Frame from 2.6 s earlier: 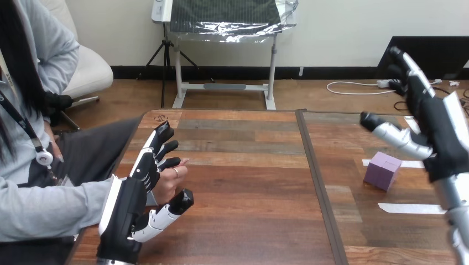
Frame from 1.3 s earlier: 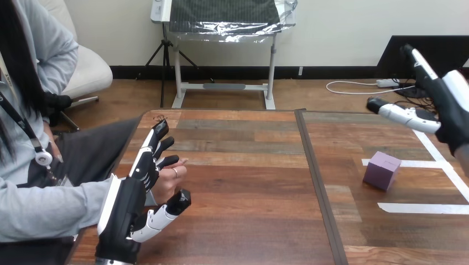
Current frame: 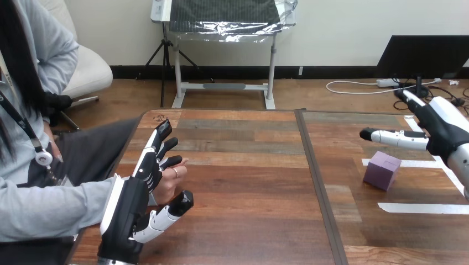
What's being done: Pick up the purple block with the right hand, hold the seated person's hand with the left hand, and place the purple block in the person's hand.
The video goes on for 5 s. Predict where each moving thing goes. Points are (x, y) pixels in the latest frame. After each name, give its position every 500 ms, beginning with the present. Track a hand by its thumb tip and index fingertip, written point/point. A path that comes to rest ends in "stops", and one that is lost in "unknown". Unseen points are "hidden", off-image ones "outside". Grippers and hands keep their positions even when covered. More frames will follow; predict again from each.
purple block: (382, 171) (382, 171) (382, 171) (382, 171) (382, 171) (382, 171) (382, 172) (381, 177) (381, 178) (382, 185) (383, 191)
right robot hand: (362, 134)/(396, 92) (364, 139)/(398, 104) (363, 148)/(397, 115) (361, 157)/(396, 125) (354, 165)/(388, 131) (351, 169)/(386, 135) (348, 176)/(380, 142) (348, 183)/(377, 149) (345, 186)/(373, 151) (345, 187)/(371, 152) (350, 190)/(370, 155)

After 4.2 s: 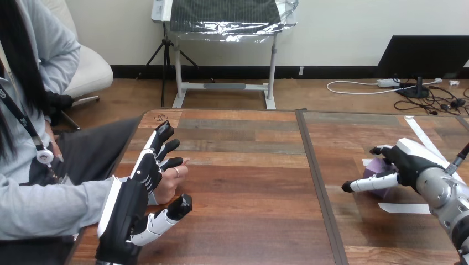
purple block: (381, 179) (383, 189) (384, 192) (386, 192) (386, 192) (386, 192) (386, 192) (382, 196) (381, 210) (381, 215) (382, 217)
right robot hand: (344, 187)/(372, 152) (346, 187)/(371, 152) (353, 191)/(370, 157) (359, 195)/(369, 165) (362, 196)/(371, 170) (360, 197)/(370, 168) (353, 195)/(366, 160) (344, 190)/(368, 151) (341, 188)/(370, 149) (344, 190)/(372, 151) (347, 191)/(373, 153)

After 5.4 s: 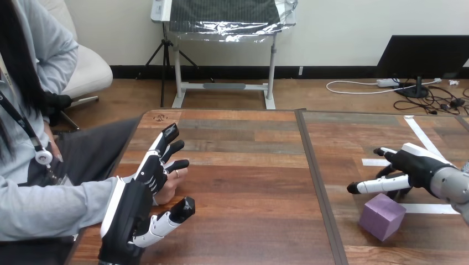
right robot hand: (349, 188)/(374, 151) (349, 180)/(376, 146) (348, 172)/(377, 142) (348, 168)/(378, 139) (348, 169)/(378, 139) (347, 175)/(375, 142) (347, 183)/(371, 146) (350, 193)/(373, 154) (356, 198)/(379, 159) (357, 201)/(377, 158) (355, 204)/(375, 160)

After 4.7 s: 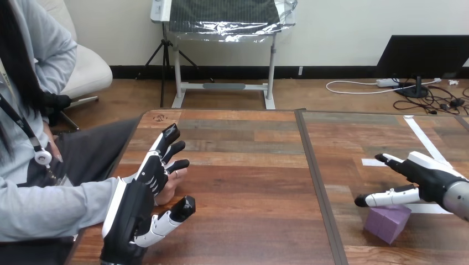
purple block: (388, 220) (391, 223) (399, 225) stops
right robot hand: (356, 201)/(376, 157) (355, 206)/(374, 163) (355, 211)/(373, 167) (357, 212)/(372, 166) (358, 213)/(371, 165) (362, 214)/(373, 164) (368, 218)/(377, 166) (370, 223)/(377, 169) (375, 232)/(377, 173) (384, 242)/(380, 176) (396, 241)/(386, 182)

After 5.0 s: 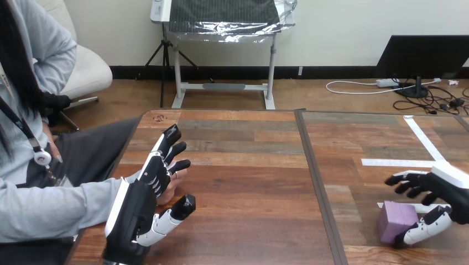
purple block: (398, 223) (398, 219) (400, 216) (401, 214) (397, 211) (389, 205) (382, 195) (373, 178) (361, 165) (344, 164) (328, 164)
left robot hand: (191, 198)/(177, 127) (189, 198)/(176, 126) (188, 198)/(175, 126) (187, 197)/(174, 126) (186, 196)/(173, 125) (187, 197)/(173, 126) (192, 198)/(176, 126) (200, 198)/(179, 127) (210, 198)/(174, 129) (213, 201)/(163, 124) (207, 200)/(164, 116)
right robot hand: (396, 241)/(386, 182) (399, 240)/(398, 196) (400, 239)/(405, 202) (400, 238)/(407, 202) (396, 235)/(403, 198) (389, 229)/(396, 191) (382, 219)/(390, 180) (371, 203)/(381, 165) (357, 190)/(367, 151) (339, 189)/(350, 149) (325, 190)/(336, 150)
human hand with ring on the right: (188, 162)/(185, 171) (188, 162)/(185, 171) (188, 162)/(185, 171) (187, 162)/(185, 171) (186, 163)/(185, 172) (187, 170)/(185, 178) (188, 173)/(184, 182) (188, 173)/(184, 182) (188, 173)/(184, 182) (189, 173)/(185, 182) (194, 176)/(189, 185)

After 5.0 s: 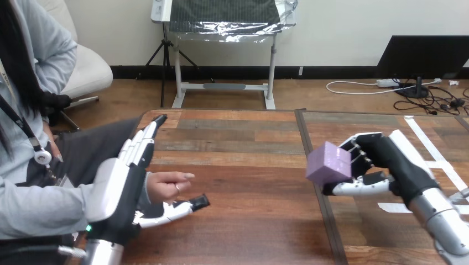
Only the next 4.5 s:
purple block: (328, 164) (320, 164) (316, 163) (315, 162) (313, 159) (312, 155) (310, 152) (310, 151) (311, 153) (311, 156)
left robot hand: (207, 200)/(164, 116) (188, 201)/(154, 121) (170, 203)/(148, 127) (156, 203)/(143, 132) (150, 207)/(141, 141) (148, 213)/(143, 153) (145, 219)/(146, 165) (144, 220)/(146, 170) (144, 216)/(145, 171) (143, 212)/(144, 171)
right robot hand: (325, 190)/(336, 150) (316, 190)/(328, 150) (312, 189)/(324, 149) (310, 187)/(323, 147) (309, 185)/(321, 144) (308, 181)/(319, 140) (306, 178)/(317, 136) (306, 178)/(317, 136) (307, 180)/(318, 138) (308, 183)/(319, 140)
human hand with ring on the right: (194, 176)/(189, 185) (202, 180)/(195, 189) (206, 185)/(197, 193) (207, 188)/(197, 194) stops

